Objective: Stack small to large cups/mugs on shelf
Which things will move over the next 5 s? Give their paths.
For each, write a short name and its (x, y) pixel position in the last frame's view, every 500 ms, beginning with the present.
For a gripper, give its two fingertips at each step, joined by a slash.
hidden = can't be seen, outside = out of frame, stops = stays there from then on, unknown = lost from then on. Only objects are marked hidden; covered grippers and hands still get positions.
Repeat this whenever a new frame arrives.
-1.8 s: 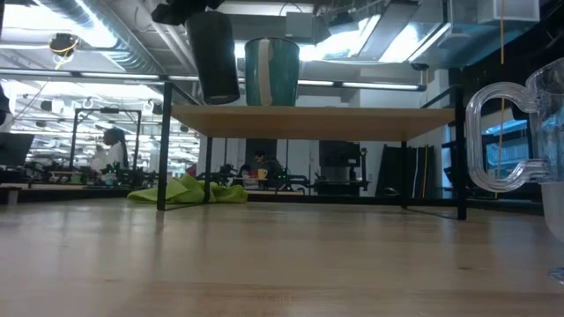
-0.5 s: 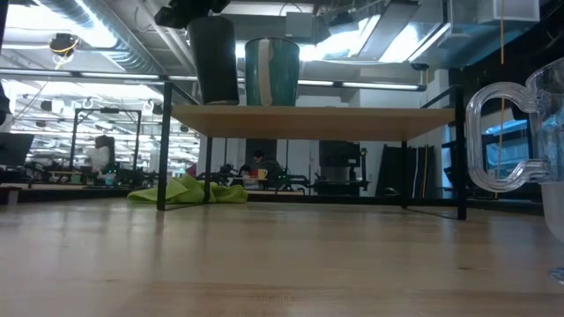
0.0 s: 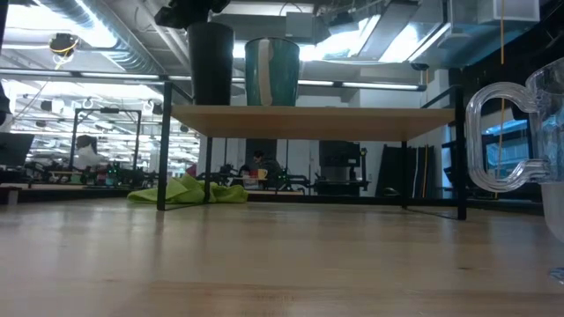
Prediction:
robot's left gripper: (200, 45)/(201, 44) (200, 45)/(202, 43) (200, 46)/(202, 43) outside outside outside outside outside outside outside outside
robot's right gripper: (488, 68)/(482, 75) (488, 68)/(482, 75) (488, 68)/(482, 75) (488, 68)/(482, 75) (488, 68)/(482, 75) (488, 68)/(482, 75) (488, 68)/(482, 75) (485, 64)/(479, 71) outside outside outside

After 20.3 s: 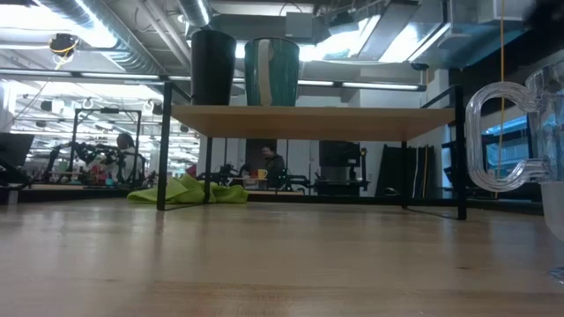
light blue cup: hidden (520, 30) (462, 47) (403, 63) (354, 76) (338, 73) (340, 75) (342, 80) stops
robot's right gripper: outside (503, 9)/(499, 12) (406, 1)/(405, 3) (374, 40)/(374, 41) (354, 64)/(354, 65) (343, 59)/(344, 60) (344, 61)/(344, 62) (344, 70)/(345, 72) stops

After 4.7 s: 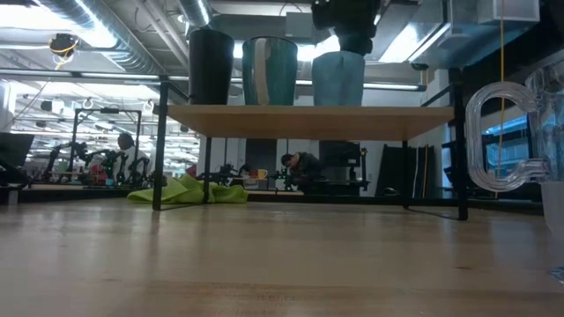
clear plastic mug: (548, 160) (548, 160) (548, 160) (548, 160) (548, 160) (548, 160) (547, 160) (539, 160) (535, 151) (548, 107) (559, 72)
robot's right gripper: (342, 73)/(343, 74) (340, 68)/(341, 70) (353, 38)/(354, 41) outside outside outside outside outside outside outside outside

